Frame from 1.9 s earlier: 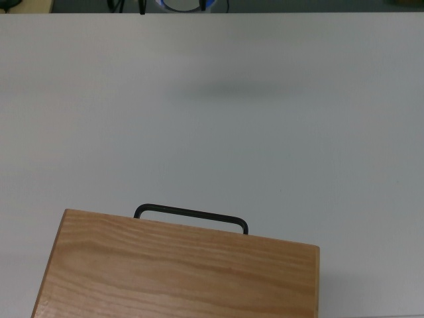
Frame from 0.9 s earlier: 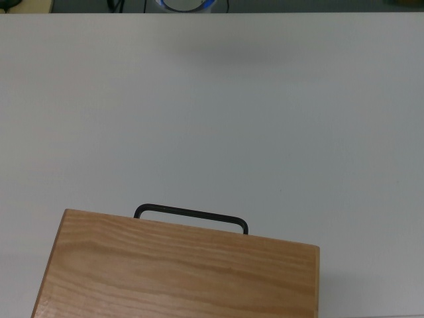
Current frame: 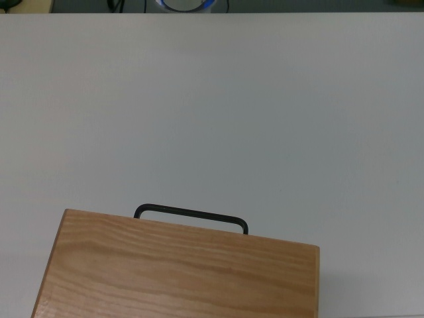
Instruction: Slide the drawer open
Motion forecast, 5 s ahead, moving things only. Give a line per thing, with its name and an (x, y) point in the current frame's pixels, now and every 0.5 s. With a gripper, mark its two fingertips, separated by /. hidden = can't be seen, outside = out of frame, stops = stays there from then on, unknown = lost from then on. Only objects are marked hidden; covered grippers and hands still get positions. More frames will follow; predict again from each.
wooden drawer with black handle: (184, 295) (184, 295) (184, 295) (184, 295) (184, 295) (184, 295) (184, 295) (184, 295) (184, 294) (184, 293) (187, 274)
gripper: outside outside (184, 44)/(180, 54) (183, 140)/(182, 157) (178, 187)/(181, 208) (176, 202)/(179, 211) (175, 203)/(178, 211) (166, 196)/(173, 214) (167, 206)/(171, 214) (166, 207)/(170, 212) (168, 187)/(172, 193)

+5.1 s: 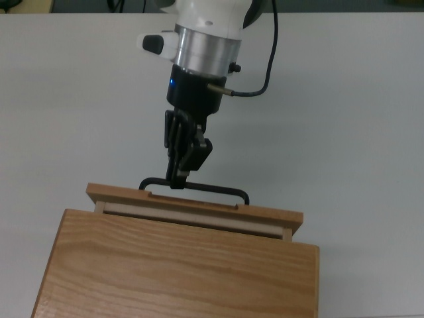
wooden drawer with black handle: (187, 268) (193, 232) (199, 203) (203, 178) (206, 165) (207, 166) (205, 169) stops
gripper: (169, 179)/(173, 186) (174, 144)/(178, 151) (180, 116)/(184, 124) (185, 95)/(188, 104) (186, 87)/(190, 97) (191, 81)/(196, 94) (191, 60)/(202, 89) (185, 44)/(212, 72) (186, 38)/(237, 52) (180, 25)/(232, 22) (121, 23)/(174, 25)

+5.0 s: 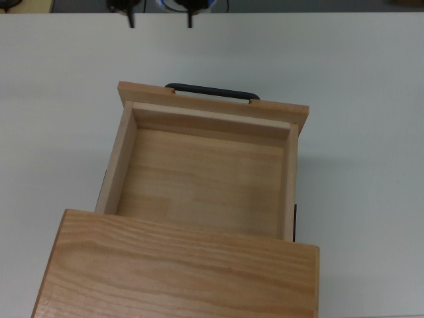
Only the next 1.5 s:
gripper: (125, 23)/(178, 25) (114, 24)/(167, 27) (114, 22)/(167, 25) (109, 20)/(163, 24)

